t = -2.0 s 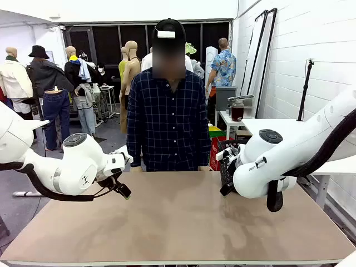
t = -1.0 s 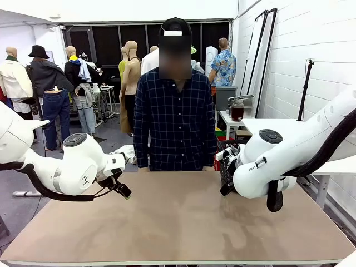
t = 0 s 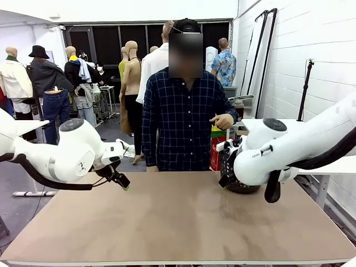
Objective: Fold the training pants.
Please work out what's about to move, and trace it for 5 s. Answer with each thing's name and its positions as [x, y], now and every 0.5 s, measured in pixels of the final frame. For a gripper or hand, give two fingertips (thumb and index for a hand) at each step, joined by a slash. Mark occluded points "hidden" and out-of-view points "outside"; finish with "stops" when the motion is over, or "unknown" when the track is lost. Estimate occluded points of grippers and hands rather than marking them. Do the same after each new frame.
gray training pants: hidden hidden hidden [245, 164] [245, 157] [245, 145] [241, 127] [227, 103] [204, 81] [142, 80] [166, 132]
hand on the left: [158, 175]/[155, 182] [159, 174]/[156, 180] [161, 172]/[158, 178] [163, 170]/[160, 175] [179, 150]/[180, 155] [197, 128]/[201, 133] [211, 107]/[216, 113] [229, 85]/[234, 88] outside outside [157, 92]/[154, 96]
hand on the right: [210, 121]/[216, 124] [217, 132]/[223, 136] [225, 143]/[230, 148] [230, 152]/[235, 156] [232, 126]/[237, 128] [241, 98]/[245, 101] [234, 64]/[236, 71] [214, 42]/[223, 44] [222, 41]/[242, 32] [211, 35]/[219, 26] [171, 80]/[164, 94]
robot's left gripper: [127, 189]/[112, 180] [123, 170]/[107, 163] [121, 156]/[104, 148] [120, 149]/[103, 142] stops
robot's right gripper: [237, 180]/[222, 188] [239, 162]/[224, 169] [240, 145]/[224, 153] stops

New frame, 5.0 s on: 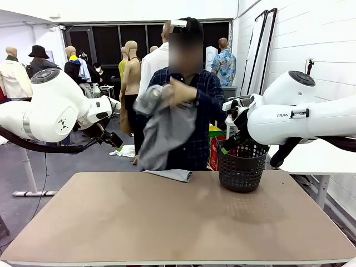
gray training pants: [166, 132] [166, 137] [166, 139] [166, 142] [166, 139] [165, 129] [164, 119] [162, 109] [161, 97] [160, 108] [167, 121]
hand on the left: [157, 92]/[154, 96] [162, 104]/[157, 107] [157, 117]/[153, 122] [151, 131]/[148, 136] [144, 126]/[142, 133] [134, 94]/[132, 103] [124, 63]/[122, 72] [119, 38]/[117, 48] [118, 15]/[116, 26] [123, 36]/[118, 46] [155, 57]/[155, 62]
hand on the right: [171, 80]/[164, 94] [184, 123]/[184, 129] [179, 116]/[180, 121] [175, 109]/[176, 114] [176, 96]/[178, 102] [185, 75]/[186, 83] [193, 54]/[195, 64] [197, 40]/[197, 51] [196, 25]/[195, 37] [189, 41]/[184, 52] [172, 65]/[166, 68]

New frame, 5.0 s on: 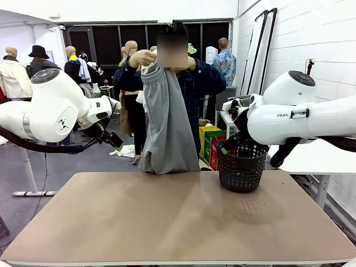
gray training pants: [167, 121] [169, 124] [169, 124] [168, 123] [166, 123] [161, 114] [152, 111] [149, 106] [146, 105] [149, 112] [152, 117]
hand on the left: [155, 57]/[155, 62] [161, 69]/[157, 73] [162, 73]/[158, 78] [159, 72]/[158, 78] [157, 71]/[158, 78] [152, 57]/[152, 66] [156, 48]/[150, 58] [149, 39]/[146, 48] [142, 38]/[140, 47] [151, 51]/[149, 60] [157, 60]/[152, 68]
hand on the right: [172, 65]/[166, 68] [172, 71]/[169, 76] [173, 74]/[171, 80] [173, 74]/[173, 81] [173, 74]/[175, 82] [177, 121]/[178, 129] [175, 135]/[176, 139] [170, 143]/[165, 149] [174, 154]/[172, 163] [171, 104]/[171, 112] [164, 73]/[161, 78]

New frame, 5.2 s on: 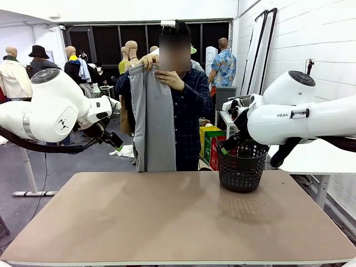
gray training pants: [154, 118] [167, 121] [165, 121] [156, 125] [160, 130] [163, 131] [166, 134] [167, 141] [170, 142] [171, 139] [171, 139]
hand on the left: [157, 61]/[151, 69] [155, 66]/[155, 73] [148, 67]/[142, 75] [152, 70]/[144, 77] [159, 82]/[159, 89] [168, 87]/[169, 95] [175, 96]/[175, 104] [175, 106]/[175, 114] [181, 107]/[180, 116] [182, 103]/[182, 112] [183, 104]/[183, 113]
hand on the right: [160, 71]/[156, 73] [173, 71]/[170, 75] [171, 74]/[169, 79] [165, 76]/[161, 81] [170, 91]/[166, 96] [191, 124]/[190, 131] [208, 151]/[209, 159] outside outside outside outside
robot's left gripper: [120, 149]/[103, 142] [120, 149]/[103, 142] [120, 149]/[103, 142] [120, 149]/[103, 142] [120, 149]/[103, 142] [120, 149]/[103, 142] [120, 149]/[103, 142] [120, 149]/[103, 142] [120, 149]/[103, 142] [120, 149]/[104, 141] [121, 151]/[111, 138]
robot's right gripper: [239, 144]/[224, 152] [239, 144]/[224, 152] [239, 144]/[224, 152] [239, 144]/[224, 152] [239, 144]/[224, 152] [239, 144]/[224, 152] [239, 144]/[224, 152] [239, 144]/[224, 152] [239, 144]/[224, 152] [239, 143]/[224, 152] [230, 141]/[221, 154]

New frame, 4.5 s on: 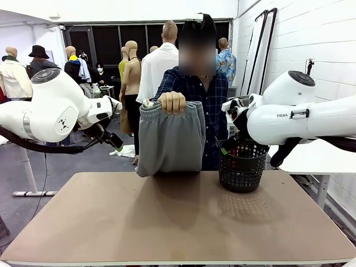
robot's left gripper: [120, 149]/[104, 141] [121, 151]/[111, 138] [118, 151]/[112, 135] [118, 151]/[113, 135] [125, 152]/[121, 136] [127, 154]/[125, 137] [135, 157]/[134, 140] [135, 157]/[135, 140] [139, 162]/[140, 145] [143, 163]/[142, 146] [148, 161]/[146, 144]
robot's right gripper: [239, 143]/[224, 152] [230, 141]/[221, 154] [224, 143]/[220, 159] [225, 142]/[221, 158] [220, 145]/[217, 160] [216, 143]/[213, 158] [210, 143]/[208, 157] [210, 143]/[208, 157] [206, 140]/[204, 155] [204, 144]/[203, 158] [202, 143]/[202, 156]

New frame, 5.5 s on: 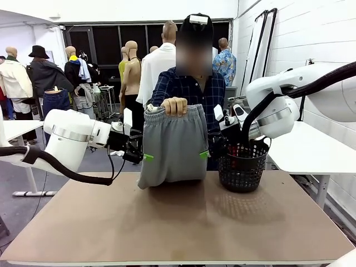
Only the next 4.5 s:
hand on the left: [185, 106]/[185, 114] [185, 105]/[184, 113] [185, 104]/[184, 112] [186, 103]/[183, 112] [193, 97]/[182, 110] [192, 94]/[183, 109] [192, 95]/[183, 109] [194, 98]/[183, 111] [196, 100]/[184, 111] [194, 101]/[182, 101]
robot's left gripper: [152, 158]/[152, 142] [155, 153]/[154, 138] [158, 146]/[156, 131] [161, 141]/[158, 127] [161, 135]/[159, 123] [163, 134]/[161, 122] [164, 129]/[163, 123] [163, 125]/[163, 124] stops
robot's right gripper: [199, 142]/[200, 156] [193, 137]/[194, 150] [191, 133]/[193, 146] [188, 125]/[189, 138] [185, 123]/[187, 135] [185, 120]/[187, 131] [184, 121]/[185, 127] [184, 125]/[184, 125] stops

